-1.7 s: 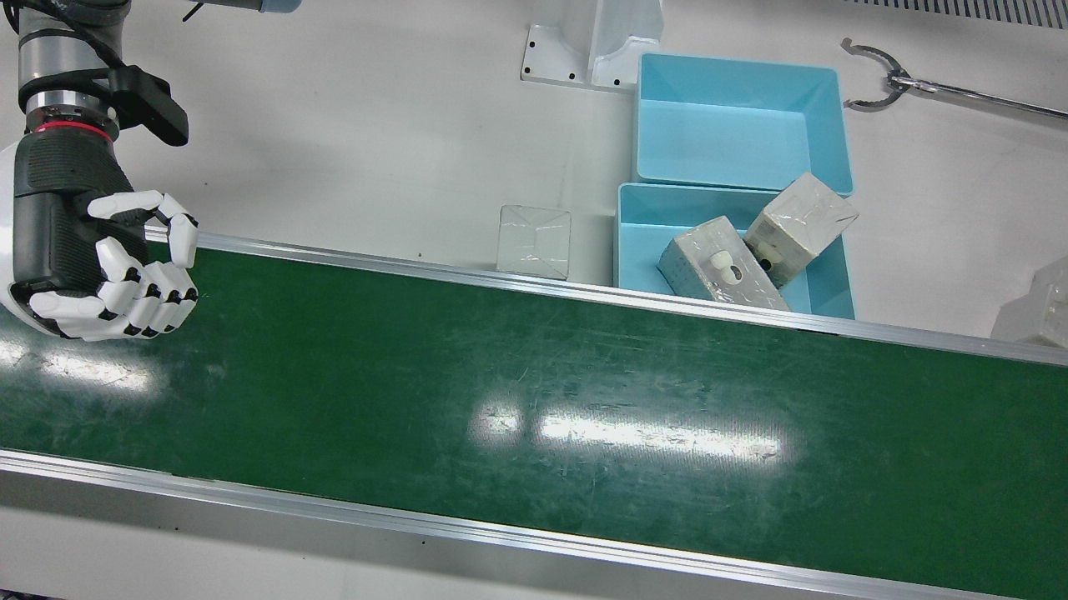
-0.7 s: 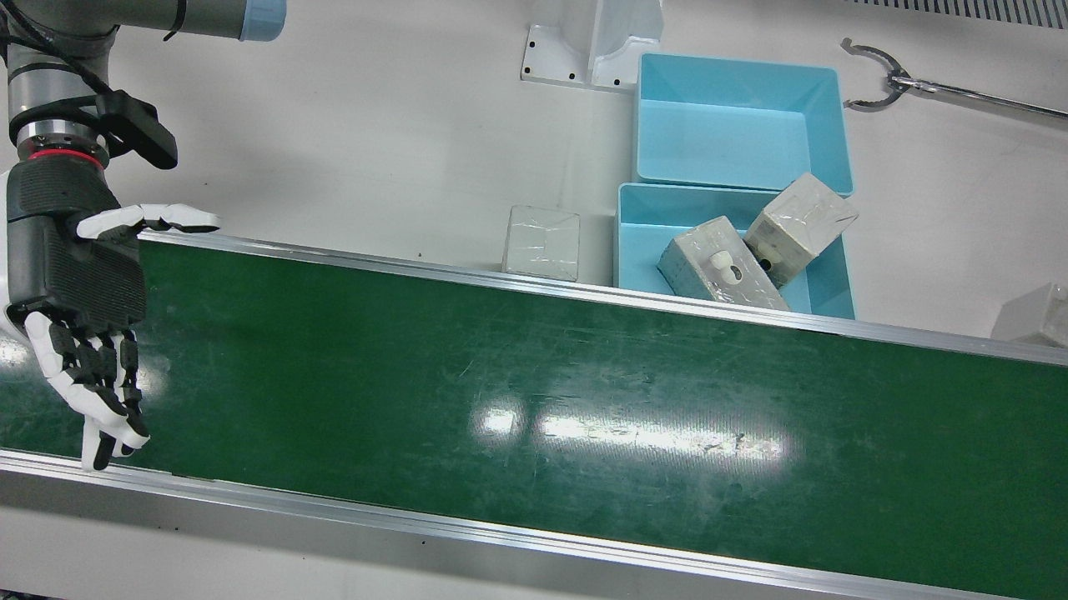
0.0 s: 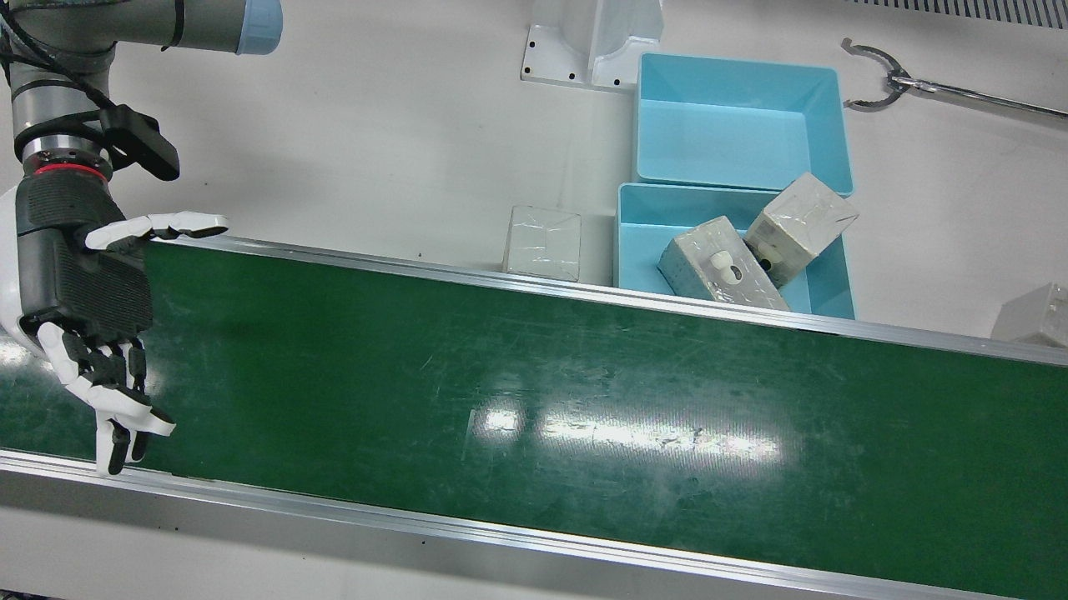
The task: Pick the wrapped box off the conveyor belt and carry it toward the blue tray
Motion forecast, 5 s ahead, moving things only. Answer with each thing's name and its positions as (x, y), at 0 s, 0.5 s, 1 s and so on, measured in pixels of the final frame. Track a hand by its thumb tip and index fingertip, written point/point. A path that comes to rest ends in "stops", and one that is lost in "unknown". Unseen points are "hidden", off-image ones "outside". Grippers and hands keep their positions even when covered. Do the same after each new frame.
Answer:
large white plastic-wrapped box: hidden hidden hidden hidden hidden hidden hidden hidden (1066, 477) (1055, 472) (1040, 467)

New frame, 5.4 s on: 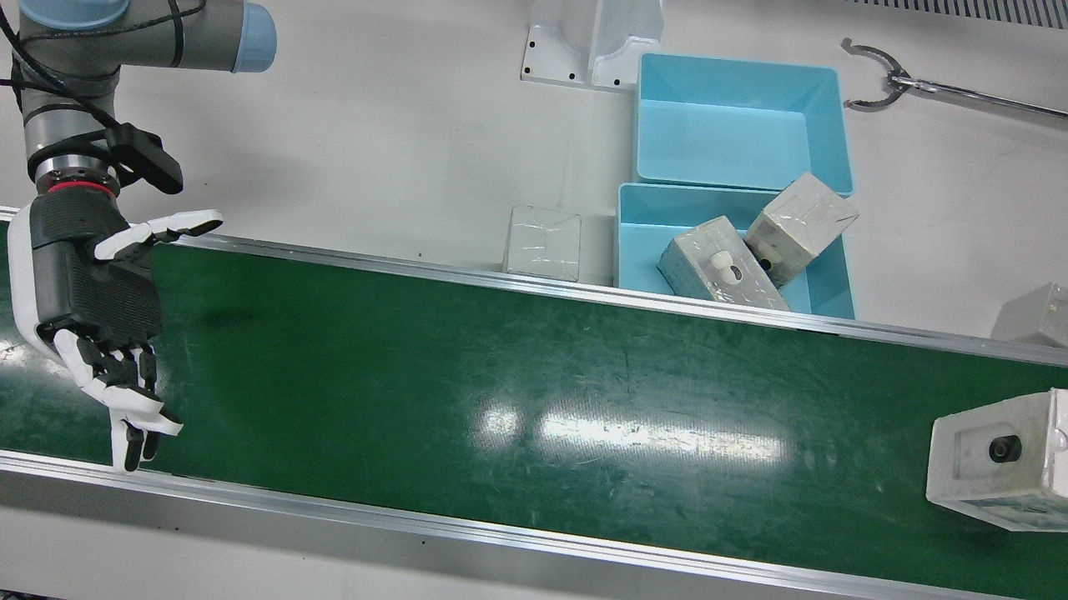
large white plastic-wrapped box: (1028, 462) (1000, 456) (972, 451) (940, 446) (907, 442) (872, 437) (837, 431) (802, 426) (767, 420) (731, 415) (696, 409)
five-fingered robot hand: (222, 218)/(182, 428) (223, 222)/(183, 427) (223, 226)/(183, 425) (225, 227)/(185, 425) (228, 227)/(188, 425) (229, 228)/(190, 424) (230, 231)/(193, 422) (233, 238)/(194, 423) (236, 245)/(194, 425) stops

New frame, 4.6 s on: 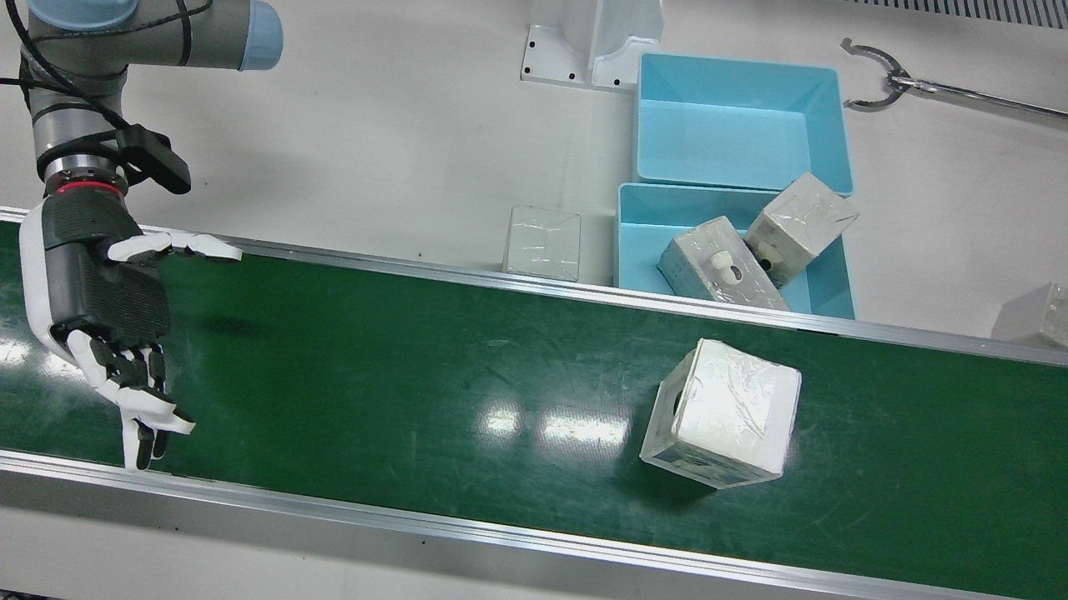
large white plastic-wrapped box: (723, 413) (687, 408) (652, 403) (617, 398) (581, 393) (544, 387) (508, 382) (471, 377) (435, 372) (400, 367) (366, 363)
five-fingered robot hand: (240, 255)/(194, 427) (244, 249)/(201, 426) (248, 242)/(208, 425) (253, 242)/(214, 425) (259, 250)/(221, 423) (266, 258)/(227, 422) (276, 263)/(240, 422) (290, 266)/(257, 423) (303, 269)/(274, 423) (313, 272)/(287, 423) (319, 275)/(295, 423)

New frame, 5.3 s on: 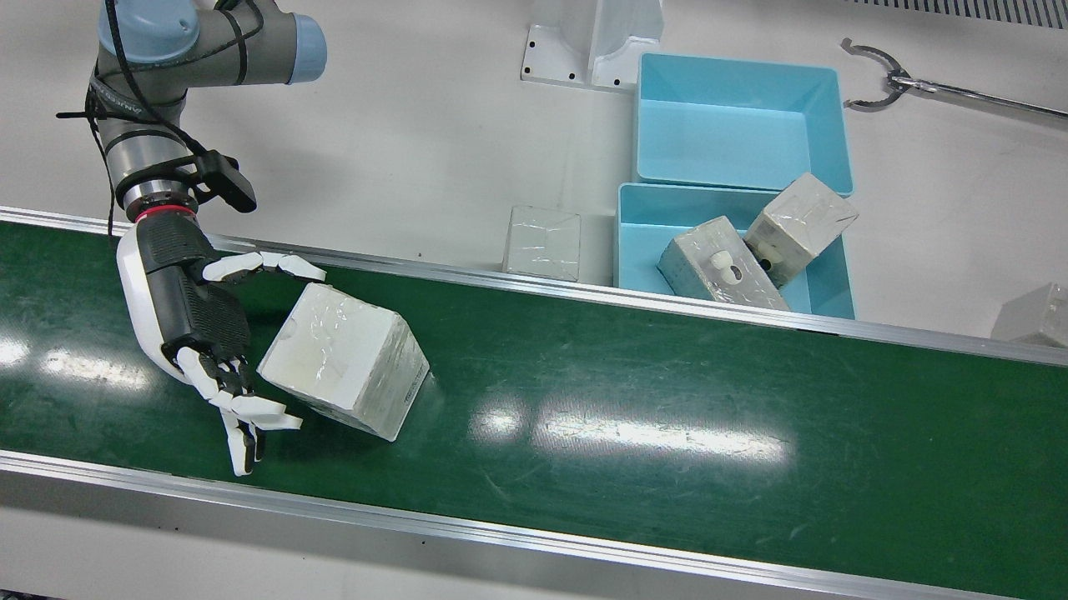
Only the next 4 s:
large white plastic-wrapped box: (344, 360) (324, 353) (305, 346) (316, 313) (347, 262) (428, 214) (590, 173) (683, 151) (746, 208)
five-fingered robot hand: (324, 277)/(300, 423) (326, 279)/(304, 423) (328, 282)/(307, 422) (338, 251)/(324, 389) (353, 197)/(351, 334) (425, 149)/(430, 284) (592, 112)/(597, 240) (685, 86)/(691, 207) (725, 78)/(754, 214)

